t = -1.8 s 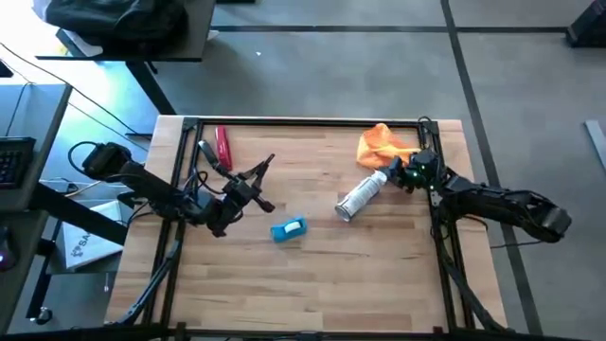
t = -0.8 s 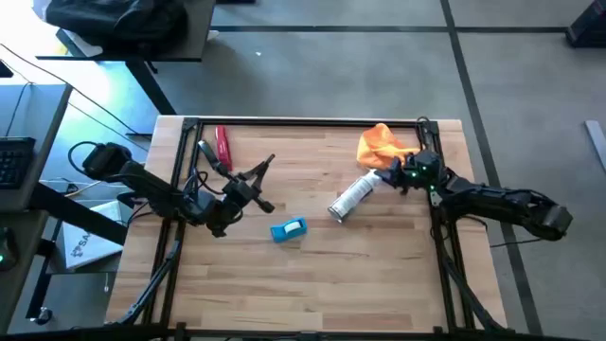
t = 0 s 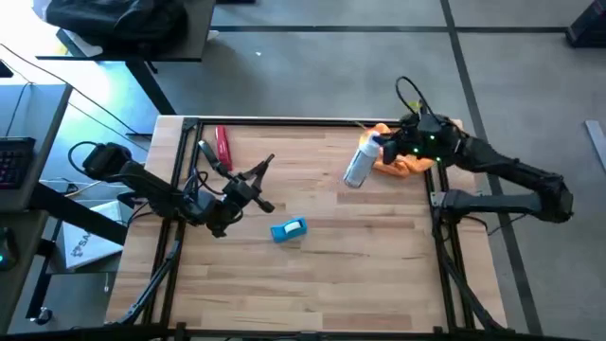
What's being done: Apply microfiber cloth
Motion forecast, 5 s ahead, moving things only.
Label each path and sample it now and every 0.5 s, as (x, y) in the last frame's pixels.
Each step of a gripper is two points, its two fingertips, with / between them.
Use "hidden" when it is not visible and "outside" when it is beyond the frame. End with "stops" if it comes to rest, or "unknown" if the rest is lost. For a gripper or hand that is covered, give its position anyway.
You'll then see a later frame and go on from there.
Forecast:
white spray can: (363, 161) (381, 172) (388, 201) (382, 205) stops
orange microfiber cloth: (389, 152) (389, 152) (389, 152) (389, 152) (389, 152) (389, 152) (389, 152) (389, 152) (390, 154) (390, 155) (365, 146)
black smartphone: (263, 173) (263, 173) (263, 173) (263, 175) (263, 177) (266, 178) (279, 181) (292, 185) (297, 188) (295, 189) (292, 185)
left gripper: (264, 164)/(268, 167) (264, 164)/(268, 167) (264, 164)/(268, 167) (264, 166)/(268, 169) (264, 168)/(268, 170) (267, 168)/(270, 171) (279, 171)/(282, 175) (292, 174)/(294, 179) (297, 175)/(298, 180) (295, 175)/(296, 180) (292, 171)/(293, 175)
right gripper: (372, 137)/(377, 146) (383, 155)/(390, 152) (388, 189)/(394, 182) (384, 196)/(389, 189) (382, 198)/(387, 190) (383, 192)/(390, 180) (381, 176)/(389, 168) (379, 161)/(389, 155) (376, 157)/(385, 153) (373, 161)/(381, 158) (357, 148)/(361, 145)

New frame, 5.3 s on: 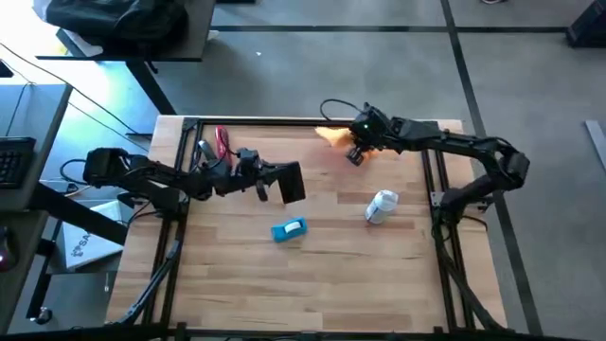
orange microfiber cloth: (349, 141) (318, 142) (302, 156) (293, 165) (294, 163) (296, 160) (295, 162) (295, 167) (296, 168) (297, 165) (298, 163)
black smartphone: (291, 183) (287, 169) (290, 171) (293, 175) stops
left gripper: (290, 168)/(291, 172) (285, 152)/(287, 156) (286, 155)/(287, 159) (287, 160)/(288, 165) (287, 162)/(288, 167) stops
right gripper: (347, 140)/(349, 137) (319, 142)/(322, 139) (298, 159)/(299, 155) (285, 170)/(286, 166) (285, 166)/(286, 162) (290, 163)/(290, 160) (287, 168)/(287, 165) (281, 175)/(280, 171) (283, 178)/(283, 174) (289, 174)/(289, 170) (294, 168)/(294, 164)

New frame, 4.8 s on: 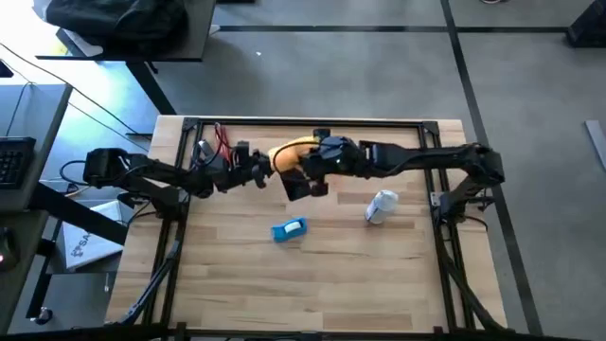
orange microfiber cloth: (297, 157) (299, 172) (300, 169) (299, 150) (301, 149) (300, 166) (300, 173) (300, 180) (299, 179) (298, 177) (300, 182)
right gripper: (293, 162)/(293, 158) (296, 177)/(296, 173) (291, 172)/(291, 168) (292, 153)/(292, 149) (298, 153)/(298, 149) (296, 169)/(295, 165) (291, 175)/(291, 172) (287, 182)/(286, 179) (285, 182)/(284, 178) (285, 180)/(284, 176) (286, 186)/(285, 182)

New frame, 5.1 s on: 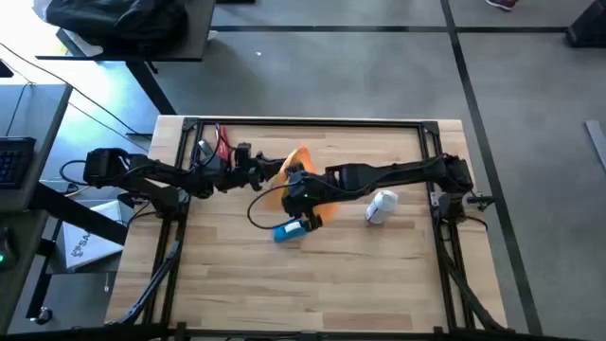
orange microfiber cloth: (302, 186) (301, 184) (296, 173) (291, 181) (293, 195) (291, 189) (290, 193) (289, 194) (298, 178) (312, 170) (316, 181)
black smartphone: (292, 182) (291, 186) (287, 190) (284, 181) (280, 172) (281, 169) (280, 184) (281, 188) (286, 192) stops
left gripper: (287, 165)/(288, 170) (287, 168)/(288, 173) (284, 170)/(284, 175) (280, 162)/(281, 167) (276, 155)/(278, 160) (277, 154)/(279, 158) (276, 167)/(278, 171) (276, 170)/(278, 175) (281, 174)/(282, 179) (285, 178)/(286, 183) (286, 186)/(286, 188)
right gripper: (287, 189)/(286, 186) (292, 190)/(291, 186) (294, 184)/(293, 181) (292, 197)/(291, 193) (294, 205)/(293, 201) (286, 188)/(285, 185) (275, 184)/(274, 181) (274, 186)/(273, 182) (291, 171)/(290, 167) (310, 169)/(310, 165) (314, 183)/(314, 180)

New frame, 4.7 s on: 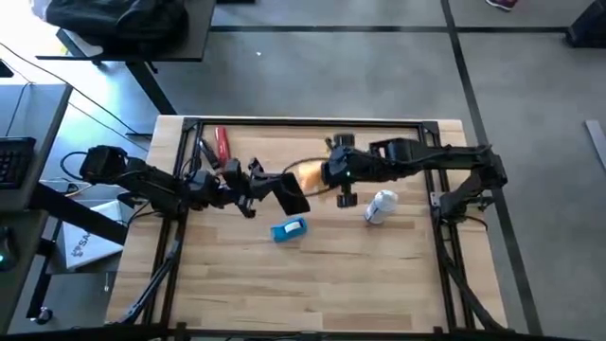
orange microfiber cloth: (318, 171) (314, 188) (311, 199) (307, 193) (303, 189) (298, 185) (298, 180) (298, 176) (300, 175) (305, 174) (311, 173)
black smartphone: (290, 194) (287, 190) (283, 184) (280, 176) (282, 178) (284, 180) (286, 183) (288, 185) (292, 188) (296, 193) (300, 199)
left gripper: (285, 179)/(286, 184) (286, 191)/(286, 191) (287, 200)/(286, 197) (287, 199)/(287, 196) (290, 202)/(290, 198) (293, 204)/(293, 200) (294, 206)/(294, 202) (296, 208)/(296, 204) (298, 209)/(298, 206) (300, 215)/(300, 211) (301, 220)/(301, 216)
right gripper: (317, 173)/(317, 170) (312, 190)/(312, 186) (307, 202)/(307, 198) (300, 192)/(300, 189) (293, 188)/(293, 184) (285, 183)/(285, 179) (285, 183)/(285, 179) (288, 184)/(287, 180) (291, 186)/(290, 182) (293, 178)/(292, 173) (295, 170)/(294, 165)

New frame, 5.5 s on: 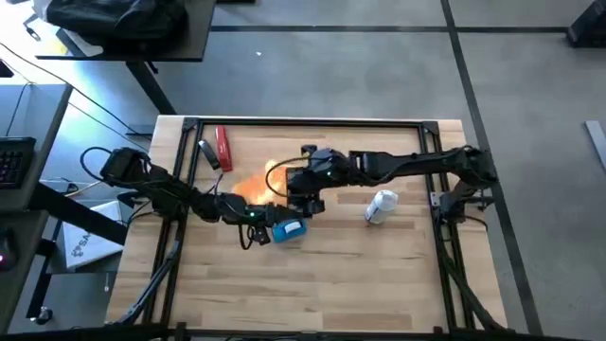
orange microfiber cloth: (268, 186) (271, 189) (271, 189) (271, 189) (275, 187) (283, 182) (291, 178) (289, 188) (286, 201) (288, 207) (290, 213)
black smartphone: (300, 194) (293, 193) (278, 192) (263, 190) (258, 189) (260, 189) (261, 189) (268, 192) (275, 193) (274, 190) (272, 187)
left gripper: (300, 216)/(300, 212) (293, 214)/(292, 210) (280, 212)/(279, 208) (268, 209)/(266, 206) (264, 208)/(262, 205) (265, 208)/(263, 205) (266, 208)/(264, 205) (273, 212)/(271, 208) (280, 214)/(278, 211) (278, 211)/(277, 207) (277, 207)/(275, 204)
right gripper: (283, 186)/(281, 170) (307, 177)/(308, 160) (297, 186)/(297, 173) (287, 195)/(286, 186) (285, 193)/(283, 186) (287, 183)/(286, 178) (290, 173)/(288, 169) (280, 181)/(278, 178) (270, 192)/(268, 188) (277, 196)/(275, 192) (284, 200)/(282, 197)

